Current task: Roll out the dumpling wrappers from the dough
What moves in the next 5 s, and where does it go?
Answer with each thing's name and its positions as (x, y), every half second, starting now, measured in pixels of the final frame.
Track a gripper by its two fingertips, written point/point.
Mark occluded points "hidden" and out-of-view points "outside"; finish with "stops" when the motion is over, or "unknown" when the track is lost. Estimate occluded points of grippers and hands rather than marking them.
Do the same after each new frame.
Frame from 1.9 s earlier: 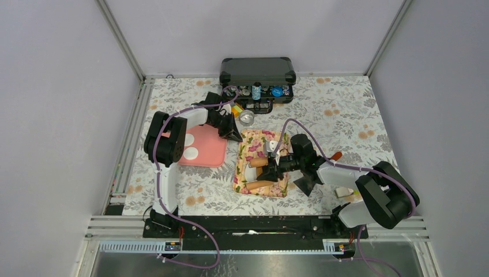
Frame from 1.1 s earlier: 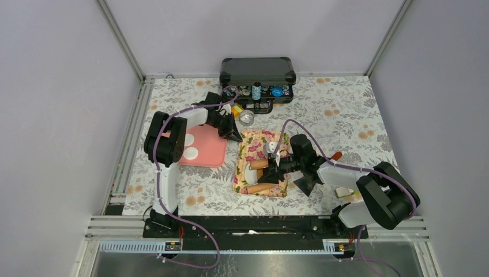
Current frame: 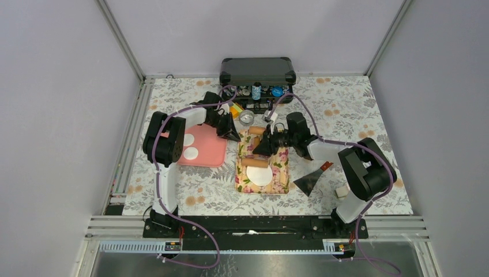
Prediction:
wooden double-ended roller: (257, 147) (265, 129) (258, 138) (260, 152) (266, 134) (267, 134) (264, 150) (263, 175) (266, 164) (268, 143) (252, 143)
floral board: (262, 161) (262, 161) (262, 161) (262, 161) (261, 162) (254, 168) (252, 169) (251, 170) (251, 169) stops
flat white dough disc: (259, 173) (258, 171) (258, 171) (258, 170) (255, 168) (247, 172) (245, 174) (245, 175) (244, 168) (241, 159) (241, 154)
robot's right gripper: (253, 151)/(255, 148) (262, 131)/(265, 129) (253, 149)/(254, 146) (257, 156)/(258, 152) (265, 135)/(268, 132) (265, 135)/(268, 131) (260, 155)/(261, 151) (262, 182)/(261, 177) (260, 172)/(258, 167) (268, 146)/(270, 141) (245, 145)/(247, 142)

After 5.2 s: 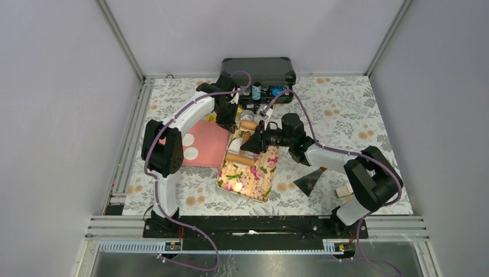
wooden double-ended roller: (244, 143) (246, 144) (249, 147) (249, 151) (249, 158) (250, 164) (252, 170) (255, 176) (259, 182) (263, 187) (264, 182)
flat white dough disc: (241, 152) (243, 156) (246, 161) (246, 163) (246, 167) (245, 169) (245, 172) (245, 175) (246, 178) stops
robot's left gripper: (233, 131)/(234, 132) (234, 141)/(234, 141) stops
robot's right gripper: (241, 146)/(242, 144) (247, 145)/(248, 143) (246, 150)/(247, 147) (246, 155)/(246, 151) (247, 163)/(247, 159) (248, 169)/(247, 165) (251, 175)/(249, 170) (255, 181)/(253, 176) (259, 187)/(256, 182) (262, 191)/(259, 187) (264, 194)/(261, 189)

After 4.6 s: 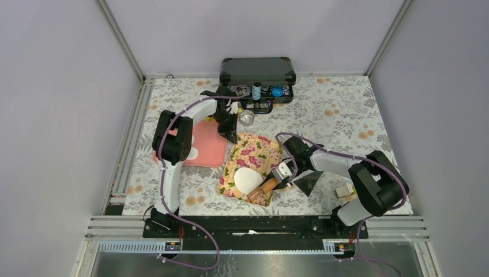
wooden double-ended roller: (264, 188) (264, 180) (261, 172) (248, 162) (250, 146) (259, 134) (249, 163) (251, 161) (256, 151) stops
floral board: (251, 169) (252, 167) (254, 166) (254, 166) (254, 165) (254, 165) (254, 165) (257, 161) stops
flat white dough disc: (248, 181) (250, 178) (251, 177) (253, 177) (251, 174) (250, 174) (249, 172) (253, 165) (257, 160) stops
robot's right gripper: (263, 193)/(260, 188) (263, 192)/(261, 188) (257, 170)/(256, 166) (245, 166)/(245, 162) (248, 150)/(250, 146) (256, 138)/(258, 134) (243, 173)/(244, 171) (247, 166)/(249, 164) (253, 155)/(255, 154) (255, 134)/(257, 133) (256, 145)/(257, 142)

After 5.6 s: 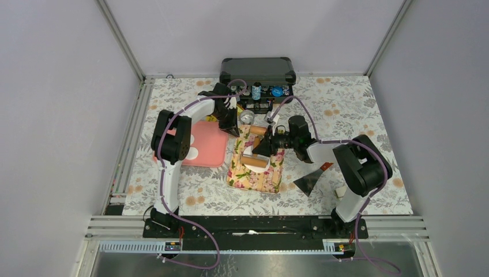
wooden double-ended roller: (256, 147) (255, 150) (254, 151) (254, 148) (256, 143) (255, 151) (255, 157) (255, 160) (252, 149) (251, 156) (251, 163)
robot's right gripper: (253, 152)/(254, 149) (252, 155)/(253, 152) (250, 159)/(251, 156) (251, 164)/(252, 161) (253, 151)/(254, 149) (253, 157)/(254, 154) (252, 165)/(252, 161) (252, 162)/(253, 158) (250, 153)/(251, 150) (249, 160)/(250, 157) (248, 168)/(249, 164)

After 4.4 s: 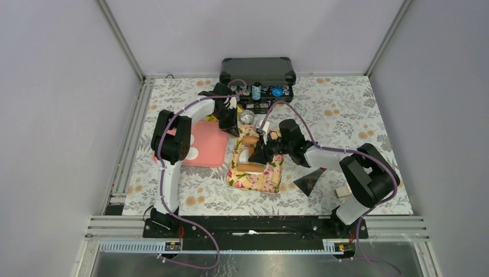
wooden double-ended roller: (251, 155) (251, 162) (255, 160) (261, 141) (261, 151) (259, 161) (260, 167) (252, 164) (245, 158) (245, 150) (246, 142)
robot's right gripper: (249, 159)/(250, 156) (248, 165)/(249, 161) (252, 166)/(253, 162) (258, 148)/(259, 145) (259, 156)/(259, 152) (257, 167)/(256, 163) (257, 174)/(256, 171) (250, 156)/(251, 152) (240, 167)/(242, 163) (240, 153)/(242, 149) (252, 140)/(254, 136)

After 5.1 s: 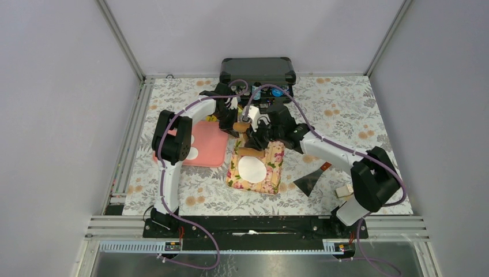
wooden double-ended roller: (246, 140) (246, 151) (253, 147) (258, 138) (252, 151) (251, 157) (259, 135) (258, 138) (254, 143) (250, 148) (249, 155)
flat white dough disc: (252, 169) (252, 169) (252, 168) (251, 167) (250, 165) (249, 157) (253, 145) (253, 146) (252, 148) stops
robot's right gripper: (245, 145)/(247, 141) (246, 172)/(247, 169) (251, 146)/(253, 143) (260, 136)/(263, 133) (252, 171)/(252, 167) (250, 162)/(251, 159) (256, 139)/(258, 136) (252, 134)/(254, 131) (252, 145)/(253, 142) (249, 152)/(250, 149) (251, 155)/(252, 152)

